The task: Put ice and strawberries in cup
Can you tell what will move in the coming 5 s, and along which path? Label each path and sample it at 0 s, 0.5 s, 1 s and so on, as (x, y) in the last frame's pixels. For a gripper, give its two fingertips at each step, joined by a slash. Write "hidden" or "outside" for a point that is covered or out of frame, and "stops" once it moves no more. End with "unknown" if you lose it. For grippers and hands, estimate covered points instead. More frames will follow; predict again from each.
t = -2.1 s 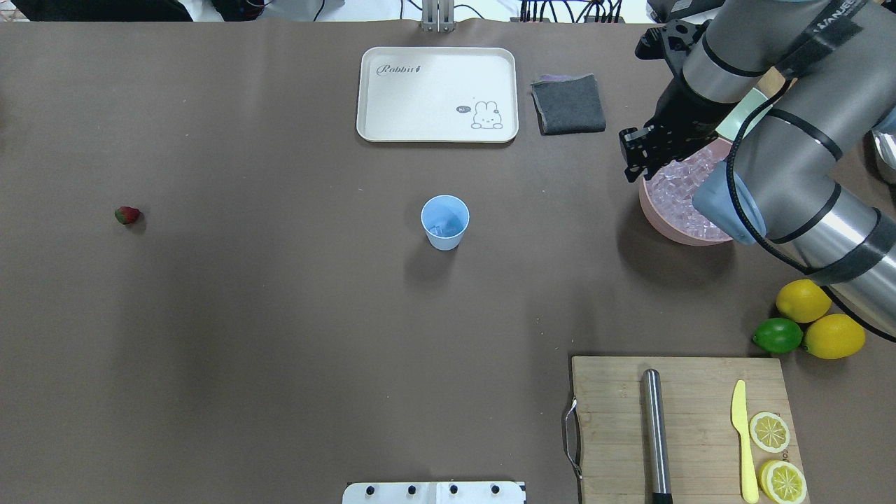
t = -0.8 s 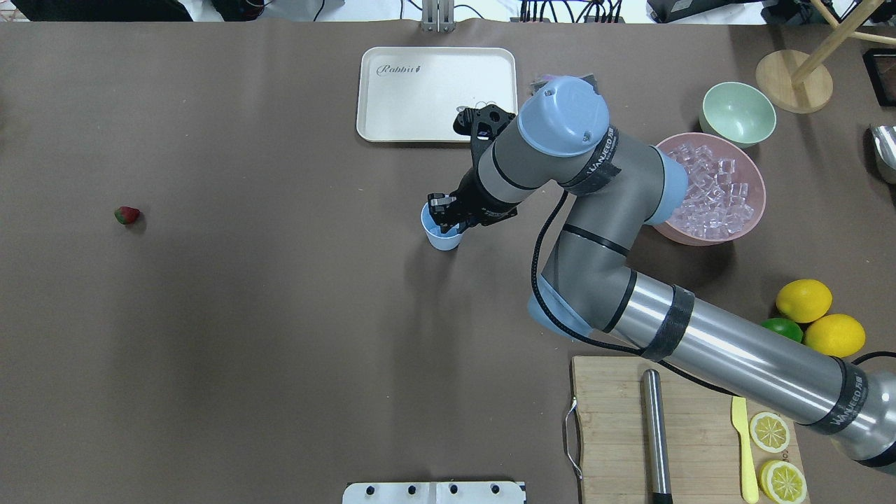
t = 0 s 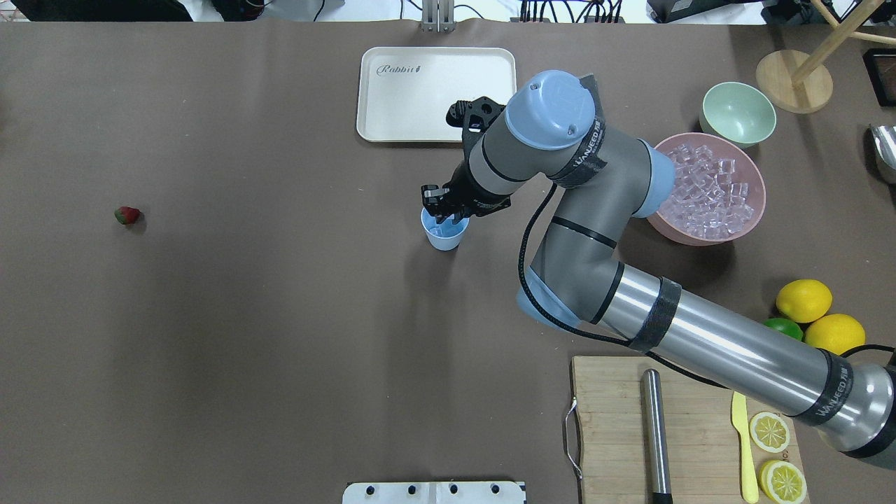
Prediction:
red strawberry: (127, 216) (127, 216) (127, 216) (127, 216) (127, 216) (127, 216) (127, 216) (127, 216) (127, 216) (125, 210) (133, 168)
robot's left gripper: outside outside outside outside (22, 126)/(75, 137) (96, 182)/(144, 191) (98, 198)/(144, 209) (105, 206)/(148, 217) (114, 211)/(148, 219) (124, 211)/(139, 215) (116, 166)/(131, 169)
robot's right gripper: (441, 217)/(453, 217) (430, 200)/(476, 202) (455, 178)/(505, 182) (565, 139)/(612, 141) (684, 128)/(728, 125) (703, 125)/(747, 122) (701, 125)/(745, 122) stops

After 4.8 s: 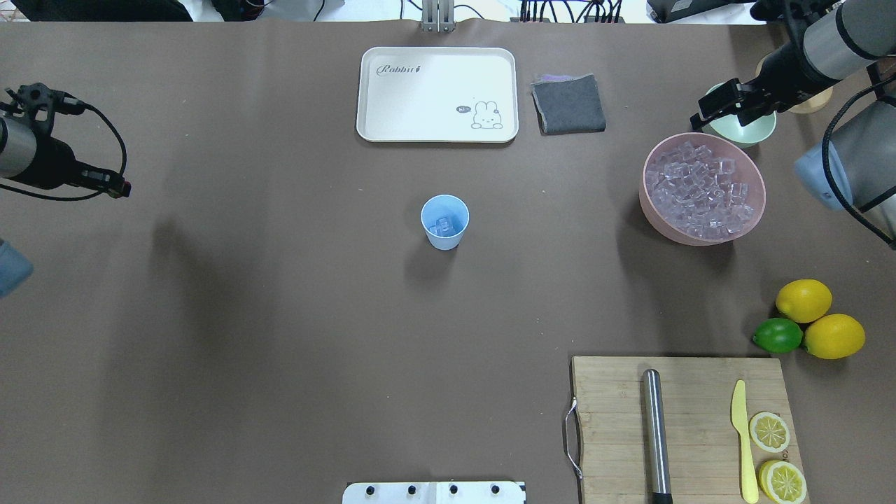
red strawberry: (118, 190) (160, 131) (324, 170) (423, 184) (434, 201) (442, 218) (445, 226) stops
robot's left gripper: (116, 188)/(131, 191) (154, 128)/(171, 128) (320, 174)/(338, 171) (410, 192)/(428, 189) (439, 200)/(456, 196) (442, 216)/(461, 212) (415, 211)/(463, 204) (352, 154)/(405, 153) (215, 71)/(266, 89) (52, 71)/(107, 91) outside
robot's right gripper: (694, 126)/(737, 122) (695, 126)/(739, 123) (697, 127)/(741, 123) (697, 127)/(741, 124) (698, 128)/(742, 125) (699, 129)/(743, 126) (702, 129)/(746, 126) (715, 119)/(760, 117) (785, 116)/(830, 111) outside outside

